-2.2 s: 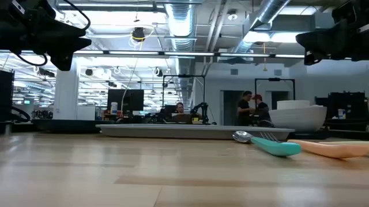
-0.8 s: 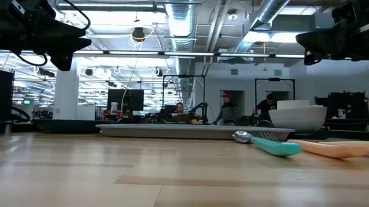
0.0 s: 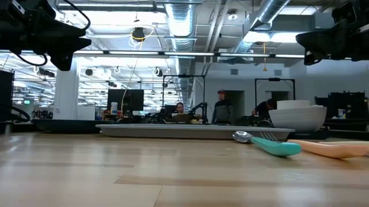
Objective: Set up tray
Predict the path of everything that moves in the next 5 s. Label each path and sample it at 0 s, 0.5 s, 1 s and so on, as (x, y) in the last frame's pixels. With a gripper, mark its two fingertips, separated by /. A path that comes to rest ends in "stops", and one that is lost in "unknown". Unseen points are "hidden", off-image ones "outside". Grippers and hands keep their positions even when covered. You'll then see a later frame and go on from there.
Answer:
robot's left gripper: (90, 43)/(85, 36) (90, 43)/(85, 36) (90, 36)/(85, 29) (88, 20)/(82, 13) (93, 19)/(88, 13) (111, 23)/(110, 20) (111, 16)/(105, 11) (113, 20)/(108, 15) stops
robot's right gripper: (296, 39)/(296, 39) (296, 39)/(296, 39) (296, 39)/(296, 39) outside outside (272, 31)/(272, 31) (287, 58)/(287, 58) (290, 79)/(290, 80) (287, 89)/(286, 90) (288, 99)/(289, 99) (286, 102)/(287, 102)

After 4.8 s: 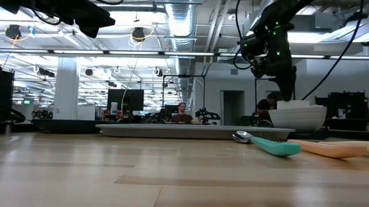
white mug: (295, 113) (295, 113) (295, 113) (295, 111) (295, 104) (265, 84) (218, 69) (178, 81) (161, 93) (169, 101) (179, 87)
robot's left gripper: (114, 22)/(109, 17) (114, 23)/(109, 18) (114, 23)/(109, 18) (114, 23)/(109, 19) (115, 25)/(111, 21) (121, 24)/(120, 21) (127, 37)/(127, 35) (116, 26)/(117, 22) (115, 28)/(116, 25) (120, 43)/(121, 41) (131, 51)/(131, 50)
robot's right gripper: (287, 102)/(288, 102) (284, 105)/(285, 104) (285, 107)/(286, 107) (287, 107)/(287, 107) (291, 100)/(291, 100) (259, 75)/(259, 75) (219, 59)/(219, 59) (176, 74)/(176, 74) (166, 90)/(166, 90) (173, 92)/(173, 92) (194, 85)/(194, 85)

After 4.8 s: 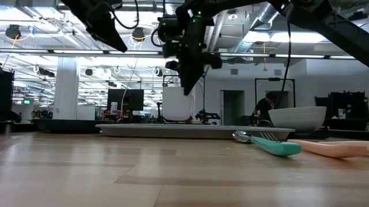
white mug: (178, 103) (181, 62) (189, 18) hidden hidden hidden hidden hidden hidden hidden hidden
robot's left gripper: (125, 52)/(126, 51) (143, 42)/(141, 39) (149, 40)/(144, 37) (163, 19)/(155, 14) outside outside outside outside outside outside outside
robot's right gripper: (186, 94)/(186, 94) (198, 58)/(198, 58) outside outside outside outside outside outside outside outside outside

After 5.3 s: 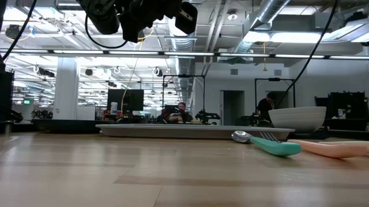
white mug: hidden (169, 2) (179, 36) (173, 62) (160, 77) (158, 88) (160, 98) (162, 99) (162, 101) (161, 105) (168, 108)
robot's left gripper: outside outside (190, 25)/(189, 24) (172, 58)/(172, 58) (154, 64)/(154, 64) (150, 74)/(150, 74) (149, 81)/(150, 81) (158, 87)/(159, 87) (158, 89)/(159, 89) (160, 93)/(161, 92) (166, 91)/(167, 89)
robot's right gripper: outside outside outside outside/(217, 2) (235, 49)/(234, 52) (230, 73)/(230, 75) (212, 72)/(211, 74) (208, 69)/(207, 71) stops

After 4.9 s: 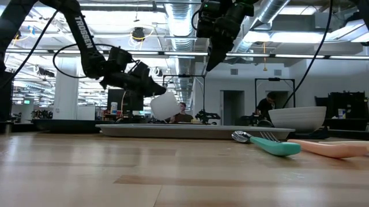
white mug: (165, 106) (179, 116) (189, 117) (189, 117) (189, 117) (189, 117) (189, 117) (188, 117) (188, 117) (190, 114) (202, 106)
robot's left gripper: (165, 92)/(166, 90) (166, 94)/(166, 90) (170, 89)/(170, 86) (166, 80)/(165, 76) (162, 79)/(160, 76) stops
robot's right gripper: (208, 68)/(207, 70) (213, 70)/(212, 72) (214, 70)/(214, 72) (201, 87)/(202, 90) (204, 95)/(205, 98) (203, 102)/(205, 104) (203, 102)/(206, 107) (199, 112)/(203, 118) (198, 114)/(201, 118) (197, 110)/(197, 110) (202, 95)/(203, 95)

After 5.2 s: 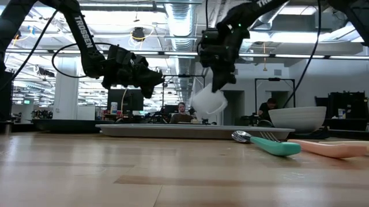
white mug: (209, 101) (214, 102) (212, 102) (224, 102) (226, 108) (228, 114) (220, 110) (219, 114) stops
robot's left gripper: (164, 79)/(162, 76) (167, 78)/(165, 74) (169, 73)/(167, 70) (169, 73)/(167, 69) (170, 73)/(168, 69) (171, 72)/(168, 69) (171, 72)/(169, 68) (171, 72)/(169, 68) (171, 72)/(169, 68) (178, 66)/(175, 64) (190, 68)/(188, 66)
robot's right gripper: (213, 92)/(214, 92) (220, 93)/(220, 93) (219, 95)/(219, 95) (233, 95)/(233, 95) (232, 93)/(232, 93) (235, 108)/(235, 108) (223, 98)/(222, 98) (217, 97)/(214, 96) (223, 84)/(225, 83) (227, 80)/(234, 81) (239, 94)/(245, 95)

